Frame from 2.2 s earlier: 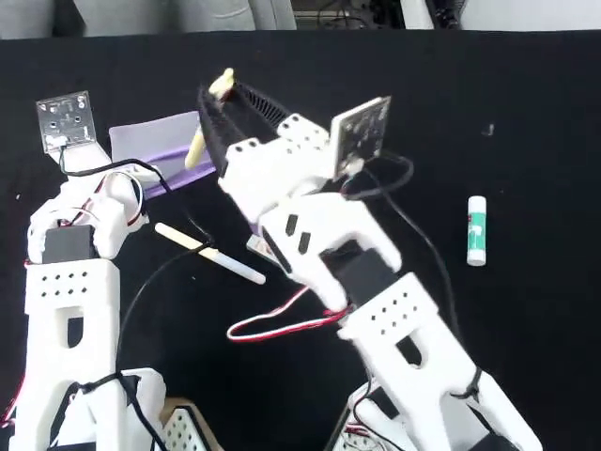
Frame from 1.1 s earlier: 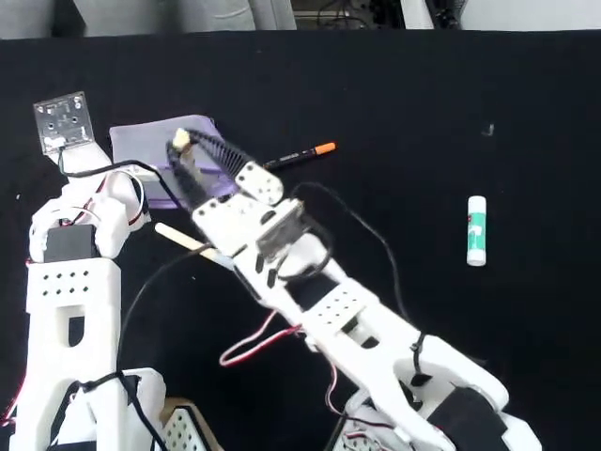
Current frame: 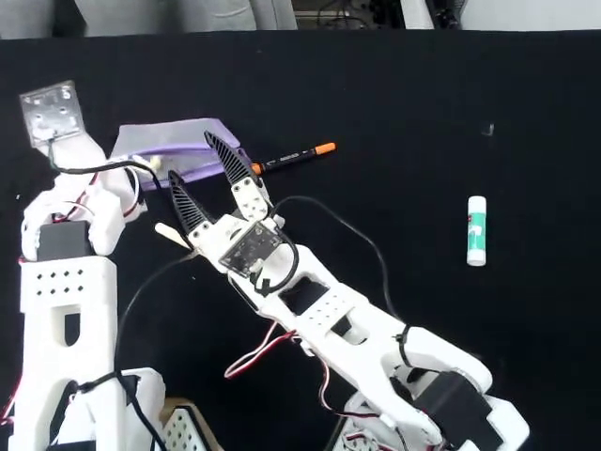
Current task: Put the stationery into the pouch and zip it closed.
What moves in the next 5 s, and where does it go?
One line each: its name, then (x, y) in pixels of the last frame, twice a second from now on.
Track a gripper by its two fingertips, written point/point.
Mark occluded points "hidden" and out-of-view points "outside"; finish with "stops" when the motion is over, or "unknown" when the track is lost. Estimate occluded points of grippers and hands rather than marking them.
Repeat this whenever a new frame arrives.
purple zipper pouch: (175, 155) (119, 152) (66, 153) (66, 156) (40, 156) (42, 155) (44, 155) (66, 156) (111, 157) (139, 157) (142, 157)
yellow pen: (146, 163) (94, 158) (45, 162) (45, 163) (19, 166) (21, 166) (23, 165) (45, 167) (93, 168) (122, 169) (124, 169)
cream and blue pen: (210, 254) (210, 254) (210, 254) (210, 254) (210, 254) hidden hidden hidden hidden (265, 170) (253, 125)
left gripper: (115, 177)/(120, 166) (68, 179)/(66, 167) (21, 186)/(16, 176) (21, 188)/(16, 178) (4, 191)/(1, 180) (5, 190)/(1, 180) (5, 189)/(2, 179) (22, 188)/(17, 178) (66, 184)/(62, 173) (92, 181)/(88, 170) (95, 181)/(91, 170)
right gripper: (171, 171)/(206, 132) (163, 154)/(202, 108) (191, 197)/(228, 156) (204, 236)/(239, 199) (207, 258)/(234, 230) (210, 251)/(230, 230) (214, 243)/(227, 230) (223, 230)/(232, 222) (244, 203)/(255, 194) (251, 164)/(264, 155) (233, 116)/(249, 106)

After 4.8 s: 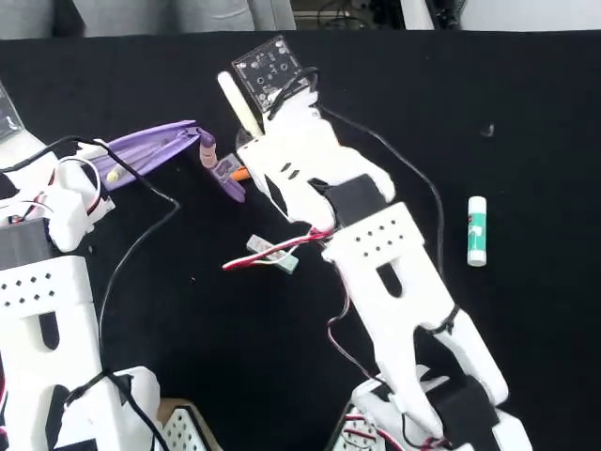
purple zipper pouch: (139, 157) (152, 156) (169, 154) (196, 158) (201, 159) (202, 159) (203, 162) (156, 159) (109, 157) (62, 155) (57, 155)
yellow pen: (122, 169) (132, 168) (144, 166) (170, 167) (172, 168) (173, 169) (173, 169) hidden hidden hidden hidden
cream and blue pen: (261, 140) (239, 111) (217, 88) (196, 126) (191, 142) (189, 140) (197, 143) (147, 154) (97, 165) (47, 177) (49, 174)
left gripper: (92, 181)/(88, 170) (103, 179)/(100, 168) (116, 177)/(114, 165) (144, 178)/(142, 166) (145, 178)/(143, 167) (146, 179)/(145, 167) (146, 179)/(145, 167) (104, 182)/(101, 171) (61, 185)/(57, 175) (19, 189)/(13, 179) (15, 189)/(10, 179)
right gripper: (241, 132)/(256, 122) (219, 101)/(236, 90) (195, 76)/(216, 62) (177, 119)/(197, 103) (173, 135)/(192, 121) (173, 134)/(190, 120) (181, 133)/(198, 122) (201, 113)/(230, 93) (221, 93)/(263, 64) (240, 72)/(295, 35) (243, 134)/(275, 91)

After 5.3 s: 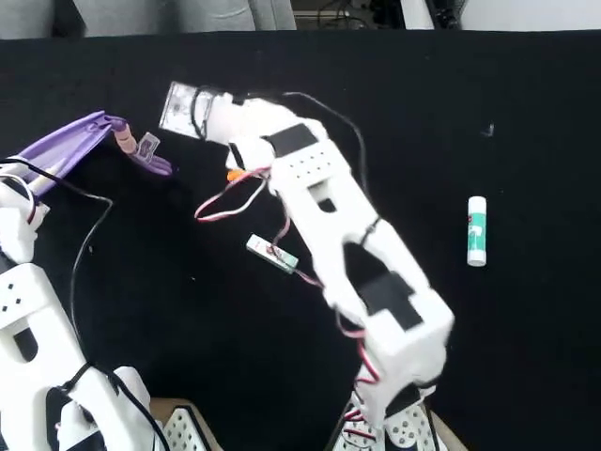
purple zipper pouch: (54, 155) (54, 155) (55, 155) (60, 156) (82, 155) (116, 154) (150, 153) (174, 158) stops
cream and blue pen: (51, 172) (51, 172) (52, 172) (56, 171) (76, 170) (107, 168) (138, 166) (159, 169) stops
orange and black marker: (282, 162) (282, 162) (283, 163) (285, 169) (287, 150) (291, 114) (294, 78) (286, 70) (293, 63) (288, 86) (268, 106)
left gripper: (13, 190)/(8, 179) (13, 190)/(8, 179) (14, 190)/(8, 179) (19, 190)/(13, 179) (38, 186)/(33, 175) (67, 179)/(63, 168) (97, 173)/(93, 162) (119, 174)/(116, 162) stops
right gripper: (245, 171)/(263, 125) (258, 172)/(266, 141) (268, 173)/(269, 156) (270, 175)/(271, 163) (269, 152)/(274, 140) (268, 110)/(276, 98) (266, 69)/(279, 56) (245, 52)/(263, 43) (251, 37)/(276, 26) (243, 56)/(271, 43) (224, 81)/(251, 67)

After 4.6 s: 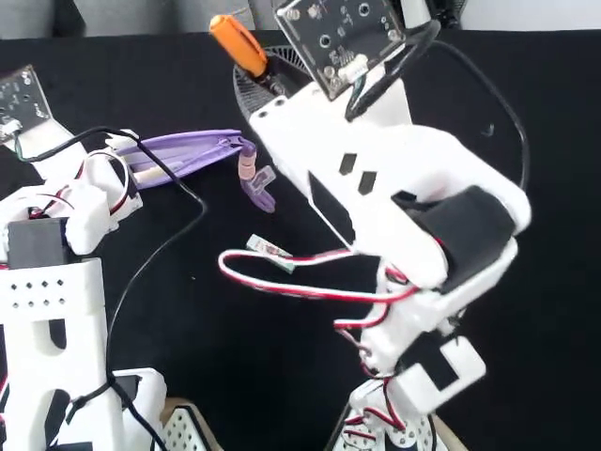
purple zipper pouch: (178, 159) (178, 159) (178, 159) (187, 160) (202, 162) (204, 163) (204, 164) (203, 163) (191, 164) (149, 154) (139, 151)
cream and blue pen: (163, 170) (163, 170) (163, 170) (172, 171) (186, 173) (187, 173) (187, 175) (186, 176) (173, 176) (129, 168) (119, 166)
orange and black marker: (286, 92) (263, 110) (247, 114) (230, 123) (208, 141) (207, 148) (201, 152) (200, 157) (195, 171) (151, 159) (141, 157)
left gripper: (123, 174)/(120, 163) (123, 174)/(120, 163) (123, 174)/(120, 163) (132, 174)/(130, 163) (147, 175)/(146, 163) (148, 175)/(146, 163) (149, 175)/(147, 164) (149, 176)/(147, 165) (140, 176)/(137, 165) (99, 173)/(95, 162) (90, 174)/(86, 163)
right gripper: (240, 61)/(269, 48) (220, 87)/(246, 72) (204, 94)/(229, 79) (196, 110)/(218, 93) (191, 140)/(211, 117) (193, 150)/(212, 127) (184, 150)/(203, 129) (183, 145)/(206, 122) (200, 135)/(246, 96) (233, 139)/(278, 106) (243, 206)/(280, 174)

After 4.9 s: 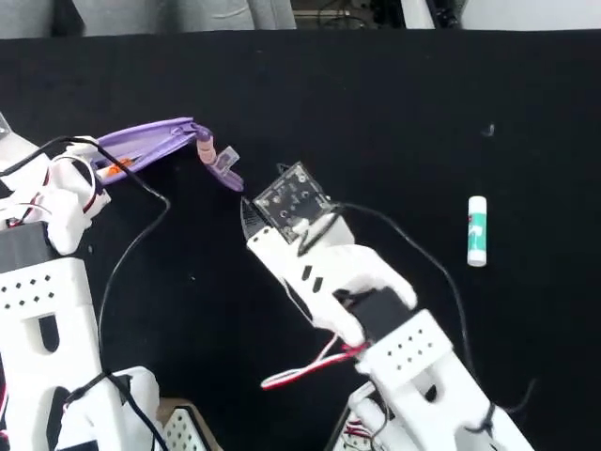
purple zipper pouch: (139, 151) (138, 151) (129, 151) (124, 150) (128, 151) (154, 156) (192, 168) (205, 169) (218, 170) (223, 167) (223, 162)
cream and blue pen: (119, 166) (118, 166) (110, 167) (106, 167) (109, 167) (133, 170) (169, 181) (181, 181) (192, 181) (196, 180) (195, 177)
orange and black marker: (141, 157) (140, 157) (132, 154) (128, 153) (132, 154) (156, 160) (192, 175) (204, 176) (216, 176) (220, 174) (219, 170)
green and white eraser: hidden hidden hidden (272, 254) (286, 243) hidden (291, 151) (265, 156) (240, 160) (226, 156) (220, 146)
left gripper: (90, 174)/(86, 163) (89, 175)/(85, 163) (81, 176)/(77, 165) (77, 177)/(73, 165) (81, 176)/(76, 165) (104, 175)/(100, 164) (135, 176)/(133, 165) (148, 177)/(147, 166) (162, 178)/(161, 167) (167, 178)/(166, 167) (167, 178)/(166, 166)
right gripper: (242, 196)/(279, 164) (247, 245)/(283, 213) (253, 259)/(280, 231) (259, 260)/(276, 241) (278, 239)/(291, 224) (288, 192)/(304, 178) (276, 140)/(296, 126) (250, 149)/(270, 131) (224, 158)/(243, 136) (210, 156)/(235, 129) (206, 146)/(240, 114)

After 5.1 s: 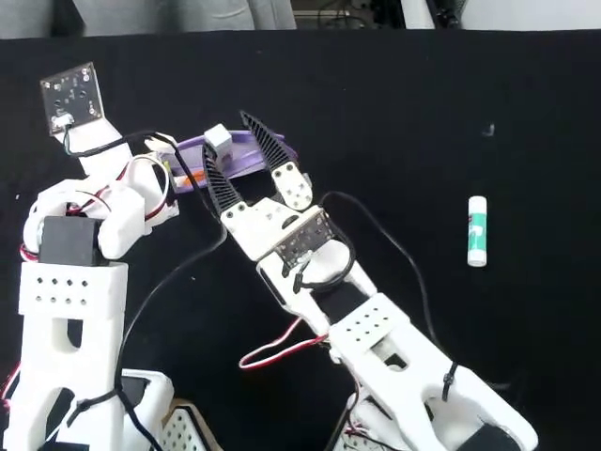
purple zipper pouch: (223, 161) (220, 164) (215, 168) (214, 169) stops
orange and black marker: (219, 169) (216, 171) (211, 175) (210, 175) stops
green and white eraser: (219, 144) (221, 155) (224, 171) stops
left gripper: (167, 178)/(166, 166) (164, 178)/(162, 167) (158, 179)/(156, 167) (156, 179)/(155, 168) stops
right gripper: (205, 144)/(240, 111) (211, 147)/(252, 111) (276, 141)/(322, 112) (381, 147)/(434, 132) (440, 203)/(494, 197) (462, 228)/(511, 227) (462, 230)/(502, 231) (453, 203)/(487, 205) (436, 160)/(467, 160) (420, 117)/(447, 116) (363, 96)/(389, 91)

